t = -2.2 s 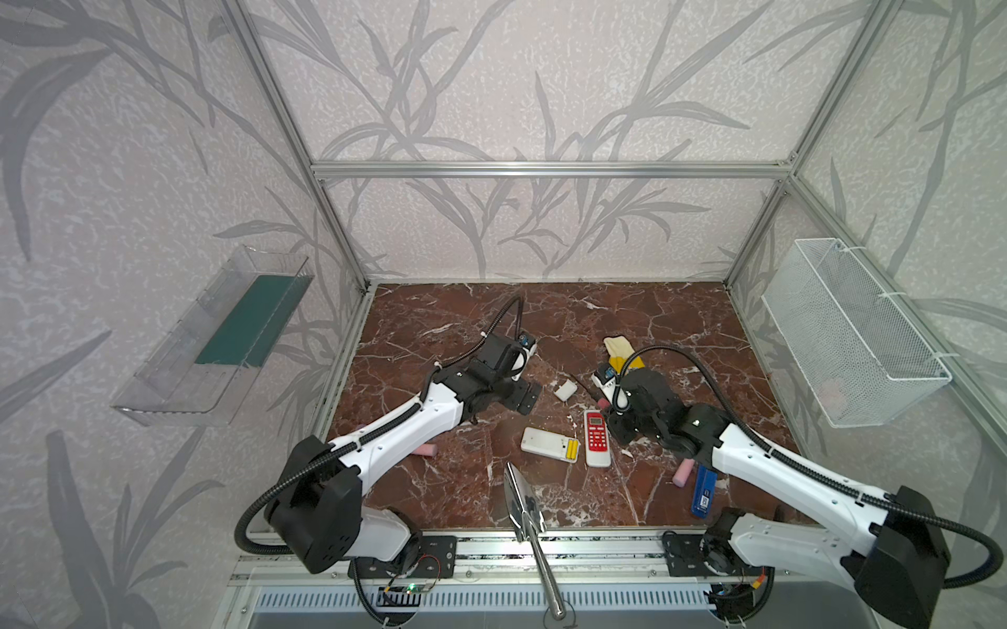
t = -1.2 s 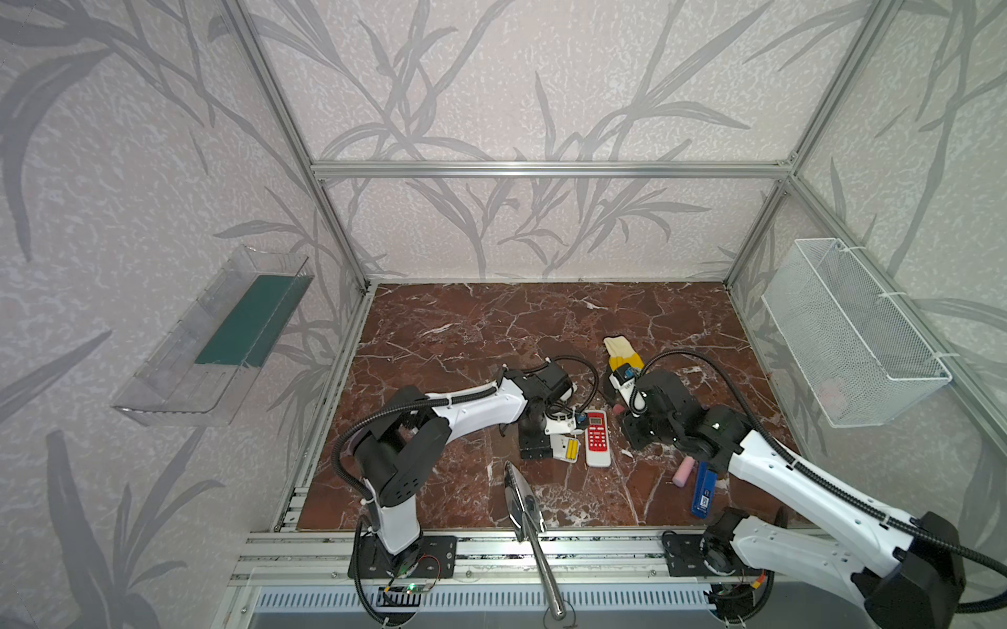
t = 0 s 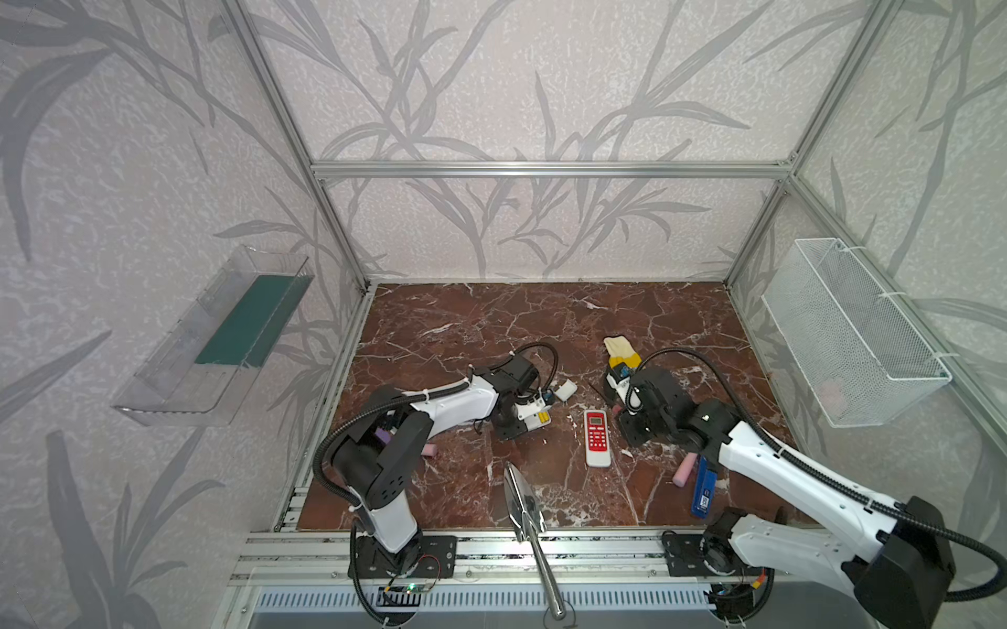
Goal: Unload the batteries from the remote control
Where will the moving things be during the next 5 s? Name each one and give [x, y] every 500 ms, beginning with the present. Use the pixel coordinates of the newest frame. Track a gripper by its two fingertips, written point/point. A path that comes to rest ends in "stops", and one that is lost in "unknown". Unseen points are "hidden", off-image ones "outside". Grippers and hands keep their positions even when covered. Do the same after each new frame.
red-handled screwdriver: [607, 404] [577, 425] [568, 431] stops
robot's right gripper: [617, 419]/[625, 415] [590, 439]/[597, 433] [578, 447]/[584, 441] [576, 448]/[583, 442] [575, 449]/[581, 443] [577, 453]/[583, 447] [571, 461]/[577, 455] [565, 451]/[572, 447] [565, 450]/[572, 446] [561, 447]/[568, 443] [569, 453]/[576, 449]

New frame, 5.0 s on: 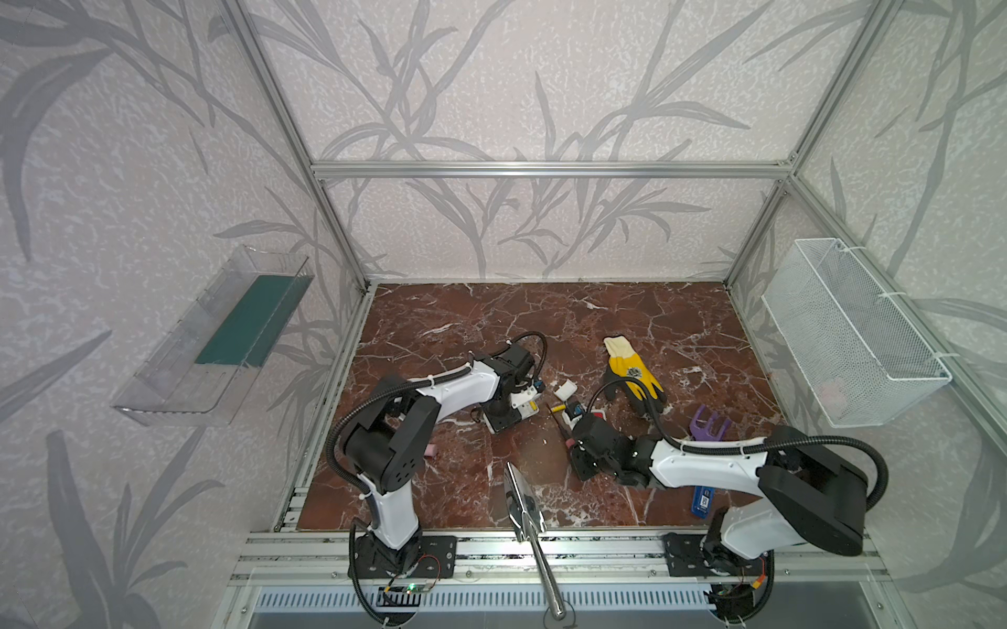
robot's right gripper: [569, 453]/[576, 449] [571, 455]/[579, 451] [560, 449]/[567, 446] [554, 453]/[561, 450] [553, 451]/[561, 449] [548, 449]/[555, 448] stops

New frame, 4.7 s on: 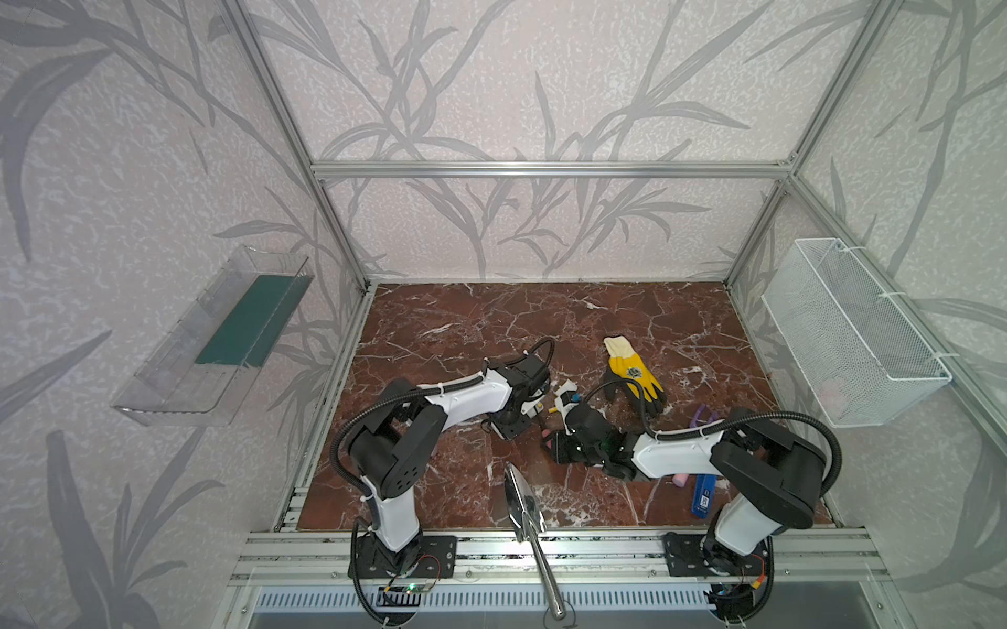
red-handled screwdriver: [546, 432] [548, 432] [548, 433] [551, 433] [557, 429] [571, 417] [618, 406] [628, 439] stops
yellow battery: [538, 407] [538, 407] [538, 407] [538, 407] hidden hidden [508, 349] stops
robot's left gripper: [501, 417]/[513, 433] [501, 418]/[513, 434] [502, 419]/[514, 434] [503, 420]/[515, 435] [494, 412]/[518, 439] [484, 366]/[515, 390] [452, 351]/[488, 360] [447, 361]/[484, 366] [461, 366]/[497, 374] [477, 369]/[510, 386] [486, 373]/[516, 395]
robot's right gripper: [544, 443]/[550, 442] [545, 443]/[552, 443] [545, 443]/[552, 443] [546, 443]/[553, 443] [553, 444]/[560, 444] [572, 432]/[579, 431] [612, 410]/[620, 410] [625, 450]/[633, 450] [627, 449]/[635, 450] [630, 443]/[650, 444] [604, 445]/[630, 438]

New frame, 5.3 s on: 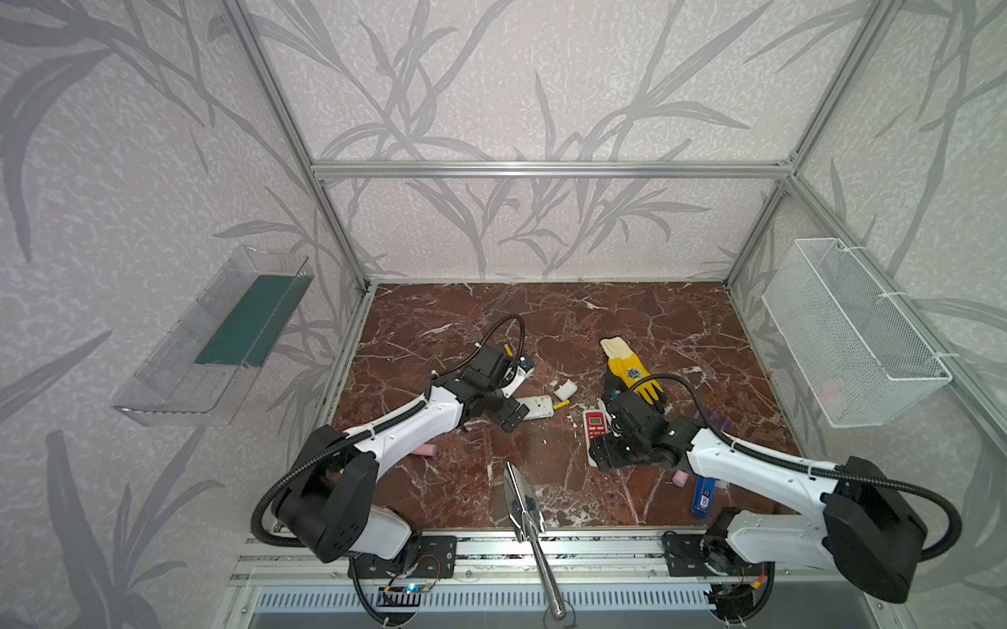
white remote control: [526, 409] [526, 409] [526, 409] [520, 408] [485, 398] [470, 393] [468, 393] [467, 393] [467, 393] hidden hidden
red and white remote control: [596, 437] [596, 437] [596, 437] [596, 437] [596, 437] [596, 437] [596, 437] [597, 437] [591, 431] [575, 419] [572, 414]
robot's left gripper: [495, 385]/[522, 413] [507, 393]/[526, 425] [511, 398]/[524, 425] [509, 402]/[519, 421] [466, 395]/[481, 410] [447, 386]/[470, 404] [446, 356]/[481, 375] [458, 356]/[496, 370] [481, 370]/[517, 382] [518, 390]/[551, 402] [534, 390]/[561, 395]
robot's right gripper: [591, 453]/[620, 443] [584, 443]/[614, 435] [584, 441]/[613, 432] [586, 442]/[615, 434] [585, 440]/[614, 432] [585, 444]/[614, 436] [585, 444]/[613, 437] [585, 446]/[610, 439] [581, 448]/[600, 440] [569, 434]/[586, 423] [563, 427]/[580, 416]

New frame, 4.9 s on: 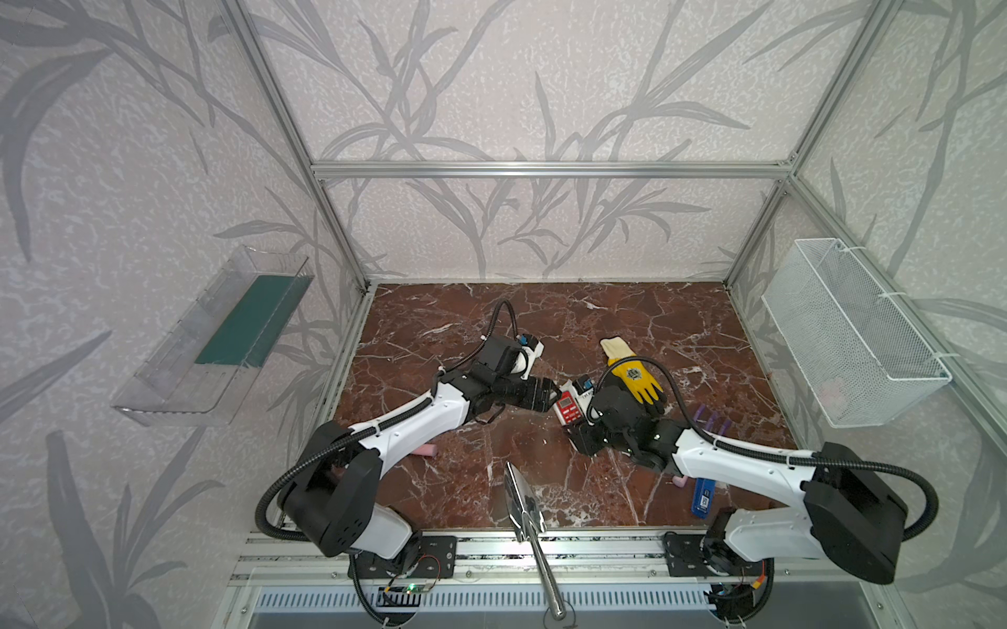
red and white remote control: [573, 415] [568, 407] [560, 403] [555, 401] [537, 396] stops
robot's left gripper: [533, 388]/[561, 394] [542, 391]/[561, 394] [548, 383]/[558, 385] [548, 379]/[553, 380] [519, 366]/[525, 364] [519, 367]/[524, 365] [519, 369]/[524, 366] [520, 368]/[525, 364] [525, 368]/[529, 365] [524, 368]/[529, 364] [522, 366]/[537, 356]
robot's right gripper: [564, 428]/[581, 417] [557, 419]/[574, 407] [546, 411]/[562, 399] [544, 410]/[561, 397] [535, 408]/[553, 393] [526, 396]/[541, 385] [523, 390]/[532, 383] [527, 389]/[538, 382] [534, 395]/[544, 387] stops

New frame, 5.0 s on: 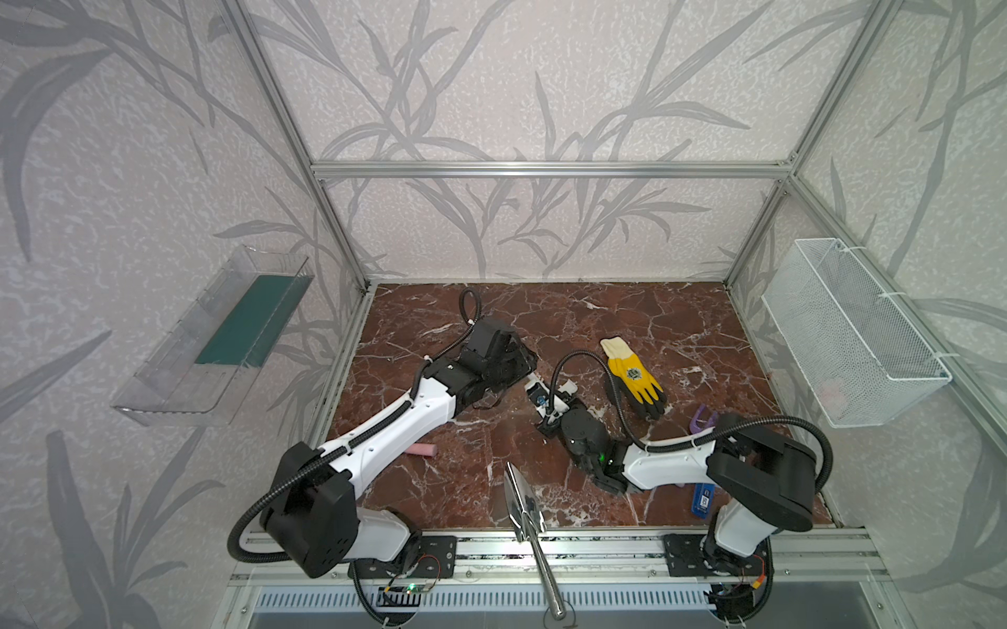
robot's left gripper: [522, 366]/[537, 356] [505, 355]/[537, 340] [479, 350]/[517, 367] [501, 357]/[518, 394] [524, 359]/[532, 397] [535, 365]/[533, 400] [542, 362]/[537, 394] [544, 373]/[539, 391] [541, 372]/[538, 390] [530, 378]/[532, 401] [525, 387]/[530, 411]
robot's right gripper: [536, 388]/[542, 384] [545, 397]/[550, 391] [562, 396]/[566, 390] [565, 391]/[569, 386] [562, 401]/[566, 395] [560, 405]/[563, 400] [560, 407]/[563, 402] [560, 408]/[563, 403] [558, 406]/[566, 395] [562, 388]/[580, 371] [574, 386]/[589, 374]

